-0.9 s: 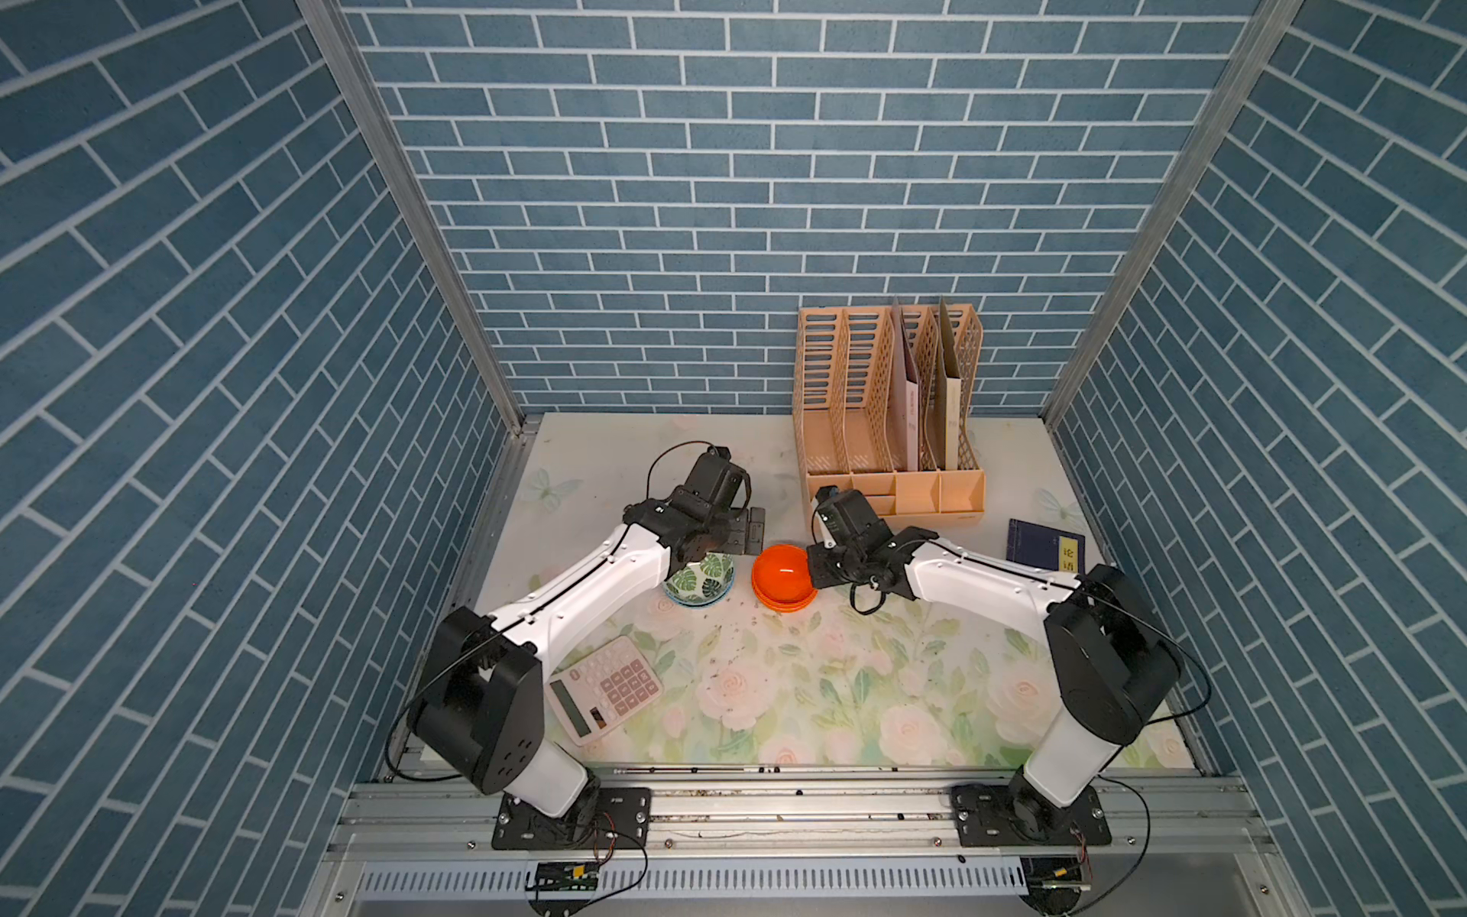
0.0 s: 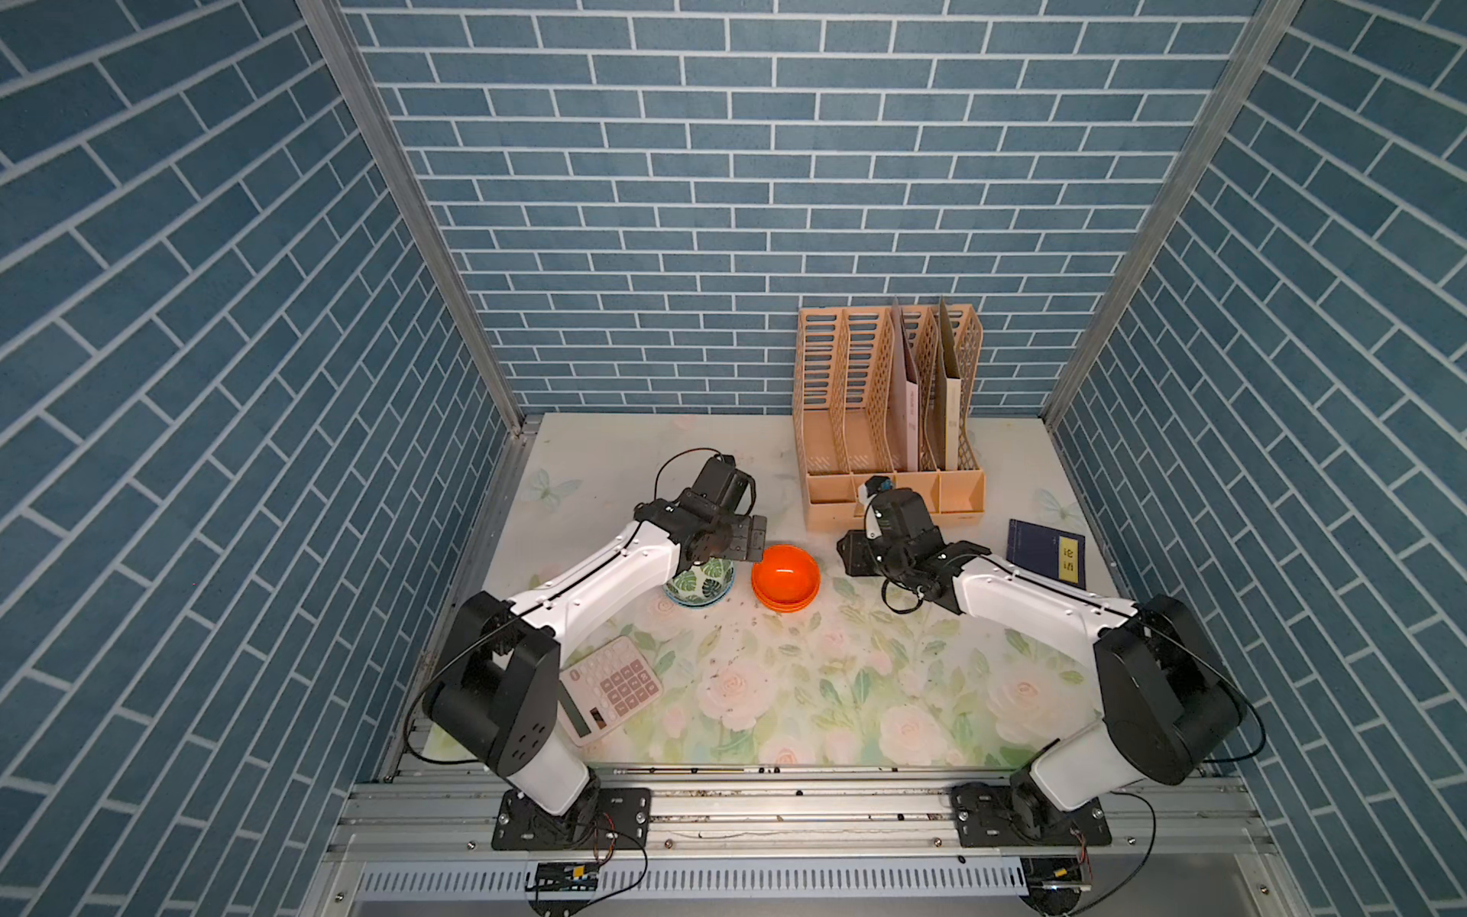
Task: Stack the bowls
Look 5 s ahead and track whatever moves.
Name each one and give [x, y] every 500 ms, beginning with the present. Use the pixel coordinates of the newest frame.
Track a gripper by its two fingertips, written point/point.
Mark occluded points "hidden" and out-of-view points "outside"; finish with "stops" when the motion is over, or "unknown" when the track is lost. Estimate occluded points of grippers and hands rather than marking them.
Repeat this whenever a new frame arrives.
robot's left gripper: [701, 530]/[757, 537] [720, 536]/[771, 548] [711, 544]/[760, 558] [709, 545]/[757, 560] [707, 550]/[754, 564] [706, 554]/[753, 568] [702, 543]/[752, 555] [696, 535]/[747, 545] stops
robot's right gripper: [836, 547]/[852, 547] [819, 553]/[831, 555] [817, 555]/[828, 557] [816, 554]/[827, 555] [816, 554]/[828, 556] [816, 554]/[828, 556] [815, 556]/[825, 558] [813, 558]/[821, 560] [812, 558]/[815, 559] [819, 566]/[820, 567] [827, 561]/[828, 562]

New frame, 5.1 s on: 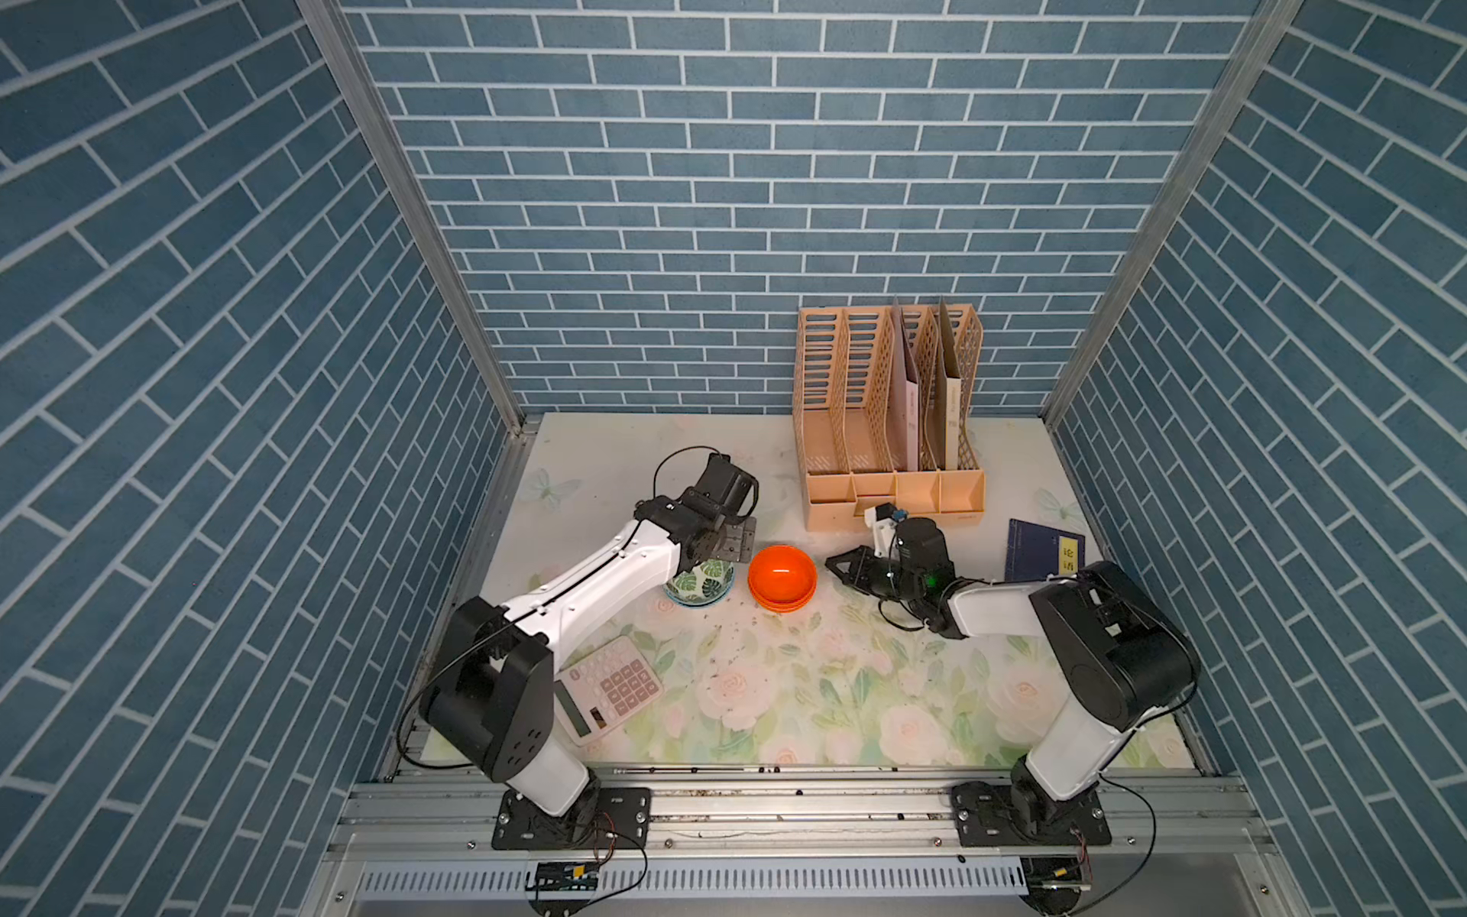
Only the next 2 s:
robot's left gripper: [688, 529]/[740, 536] [660, 517]/[719, 519] [561, 539]/[620, 521] [540, 560]/[597, 538] [554, 555]/[612, 543]
robot's right gripper: [828, 562]/[829, 563] [887, 550]/[926, 564] [935, 546]/[990, 565] [993, 543]/[1054, 562] [976, 543]/[1037, 552]

